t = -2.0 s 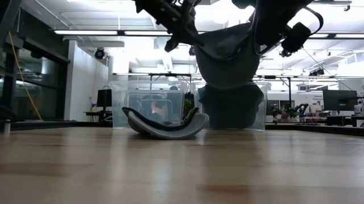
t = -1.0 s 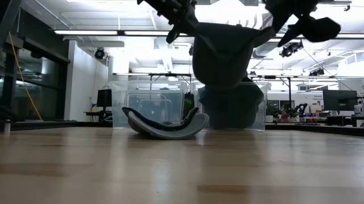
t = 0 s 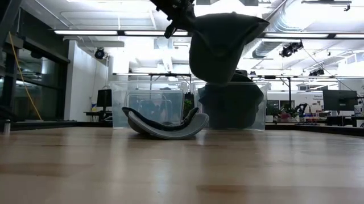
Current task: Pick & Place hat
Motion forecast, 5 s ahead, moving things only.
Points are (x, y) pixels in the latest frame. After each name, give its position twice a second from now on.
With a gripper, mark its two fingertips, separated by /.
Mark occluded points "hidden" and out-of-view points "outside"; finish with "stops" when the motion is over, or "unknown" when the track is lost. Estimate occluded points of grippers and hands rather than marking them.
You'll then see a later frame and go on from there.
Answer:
dark baseball cap: (222, 45) (219, 34) (216, 25) (213, 27) (210, 31) (197, 24) (185, 22) (178, 22) (170, 22) (198, 30) (180, 44)
robot's left gripper: (202, 32)/(202, 32) (201, 10)/(201, 9) (199, 11)/(199, 11) (198, 12)/(198, 12) (194, 17)/(194, 17) (184, 13)/(184, 13) (171, 15)/(172, 15) (158, 17)/(160, 17) (147, 8)/(153, 11) outside outside
robot's right gripper: (271, 0)/outside outside outside (219, 2)/outside (219, 15)/(225, 9) (210, 7)/(210, 7) outside (190, 13)/(190, 13) (185, 7)/(185, 7) (186, 0)/(186, 0) (174, 19)/(175, 19)

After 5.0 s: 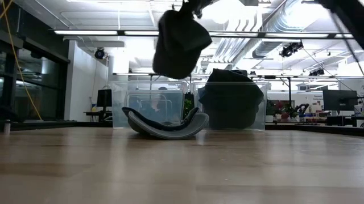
dark baseball cap: (180, 44) (173, 60) (166, 68) (161, 76) (158, 84) (154, 92) (152, 96) stops
robot's left gripper: outside (114, 1)/(121, 5) (116, 1)/(124, 4) (117, 1)/(125, 4) (117, 2)/(125, 4) (117, 3)/(125, 5) (117, 4)/(125, 6) (117, 4)/(125, 6) (117, 6)/(124, 6) (121, 34)/(129, 32) (122, 68)/(129, 67)
robot's right gripper: (174, 19)/(175, 19) (172, 39)/(172, 39) (164, 43)/(165, 43) (156, 56)/(156, 57) (153, 52)/(153, 52) (161, 72)/(161, 71) (162, 75)/(162, 73) (159, 58)/(159, 54) (170, 26)/(169, 26) (217, 36)/(211, 44) (264, 97)/(255, 104)

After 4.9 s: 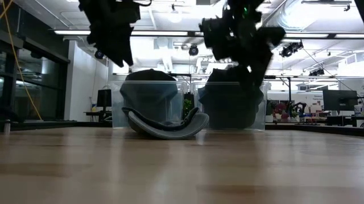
gray baseball cap: (166, 124) (166, 124) (166, 124) (166, 124) (166, 124) (166, 124) (166, 124) (166, 124) (168, 124) (169, 124) (168, 113)
robot's left gripper: (124, 65)/(132, 63) (123, 76)/(130, 74) (110, 96)/(124, 93) (113, 106)/(129, 100) (115, 114)/(131, 107) (120, 114)/(137, 106) (120, 123)/(138, 114) (131, 123)/(148, 113) (135, 120)/(144, 115) (138, 118)/(139, 118) (143, 107)/(143, 106)
robot's right gripper: (256, 86)/(248, 93) (270, 115)/(261, 120) (236, 119)/(234, 120) (222, 102)/(221, 97) (219, 98)/(217, 91) (224, 122)/(222, 113) (214, 114)/(213, 105) stops

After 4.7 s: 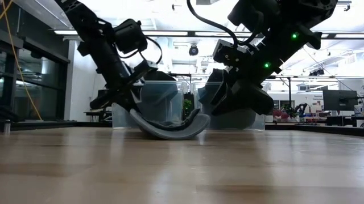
gray baseball cap: (169, 124) (167, 106) (165, 88) (163, 73) (163, 72) (165, 71) (168, 70) (170, 72) (178, 81) (184, 83) (180, 69)
robot's left gripper: (140, 117)/(140, 117) (136, 99)/(137, 99) (147, 67)/(147, 67) (153, 46)/(153, 46) (152, 45)/(153, 45) (155, 43)/(155, 43) (157, 42)/(157, 42) (157, 42)/(158, 42) (155, 42)/(159, 40) (138, 10)/(147, 9) (123, 19)/(133, 22)
robot's right gripper: (213, 113)/(212, 103) (211, 94)/(211, 86) (206, 39)/(204, 39) (203, 34)/(203, 35) (202, 38)/(200, 42) (197, 51)/(195, 56) (186, 51)/(184, 56) (185, 52)/(185, 52) (185, 54)/(185, 54) (186, 55)/(186, 55) (188, 15)/(188, 15)

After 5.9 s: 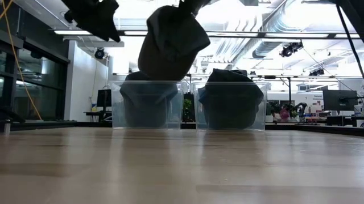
gray baseball cap: (172, 44) (171, 43) (171, 43) (171, 43) (170, 43) (171, 44) (169, 44) (167, 43) (161, 51) (155, 61) (153, 68)
robot's left gripper: (109, 39)/(119, 40) (140, 22)/(149, 22) (150, 4)/(156, 1) (159, 1)/outside (166, 11)/(174, 14) (162, 11)/(171, 18) (160, 19)/(169, 25) (163, 27)/(163, 27) (159, 32)/(159, 32) (155, 33)/(155, 33) (151, 56)/(151, 56)
robot's right gripper: (168, 20)/(168, 20) (169, 21)/(169, 21) (172, 25)/(172, 25) (170, 21)/(170, 21) (170, 21)/(170, 21) (170, 22)/(170, 22) (169, 20)/(169, 20) (169, 21)/(169, 21) (175, 10)/(176, 11) outside outside

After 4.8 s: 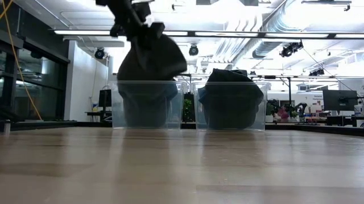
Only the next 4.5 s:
gray baseball cap: (151, 67) (156, 70) (162, 68) (163, 72) (158, 82) (153, 86) (148, 91) (146, 94) stops
robot's left gripper: (150, 46)/(150, 46) (156, 56)/(156, 56) (160, 49)/(160, 49) (159, 54)/(159, 54) (141, 73)/(141, 73) (135, 74)/(137, 74) (129, 73)/(141, 75) (125, 78)/(138, 83) (133, 66)/(144, 72) (136, 54)/(145, 55)
robot's right gripper: outside outside (222, 3)/(222, 4) (227, 20)/(227, 19) (227, 21)/(227, 20) (227, 21)/(227, 20) (231, 22)/(230, 22) (237, 18)/(237, 18) (242, 16)/(243, 17) (267, 1)/(266, 5)

